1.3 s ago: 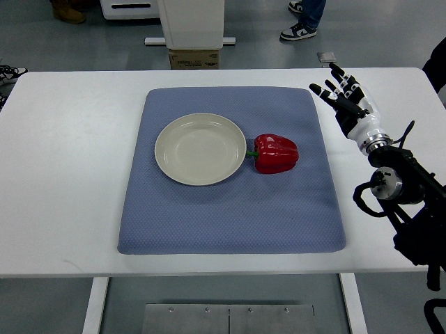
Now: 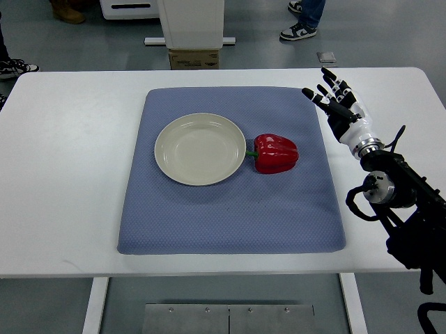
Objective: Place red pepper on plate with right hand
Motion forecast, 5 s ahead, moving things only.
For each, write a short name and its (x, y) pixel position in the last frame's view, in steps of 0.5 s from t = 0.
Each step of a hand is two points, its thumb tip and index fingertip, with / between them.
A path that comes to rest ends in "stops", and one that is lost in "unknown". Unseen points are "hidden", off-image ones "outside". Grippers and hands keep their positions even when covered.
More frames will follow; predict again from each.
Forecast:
red bell pepper: (275, 153) (275, 153) (275, 153) (275, 153) (275, 153) (275, 153) (275, 153) (275, 152) (274, 153) (270, 148) (257, 118)
black and white robot hand: (303, 90)/(323, 69) (302, 91)/(321, 69) (294, 95)/(314, 70) (285, 104)/(299, 75) (277, 127)/(282, 91) (269, 150)/(265, 108) (264, 167)/(253, 122) (268, 167)/(256, 125) (269, 168)/(257, 129) (262, 163)/(251, 127) (246, 133)/(239, 95)

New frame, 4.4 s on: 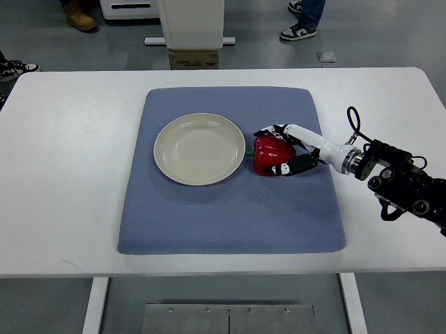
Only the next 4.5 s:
red bell pepper: (273, 155) (260, 125) (232, 115) (206, 127) (208, 133) (211, 142) (214, 146) stops
black and white robot hand: (266, 170)/(254, 134) (250, 140)/(242, 102) (222, 131)/(213, 93) (196, 142)/(185, 105) (198, 147)/(187, 111) (201, 157)/(189, 119) (205, 161)/(192, 117) (212, 147)/(205, 102) (250, 128)/(256, 89) (289, 114)/(305, 85)

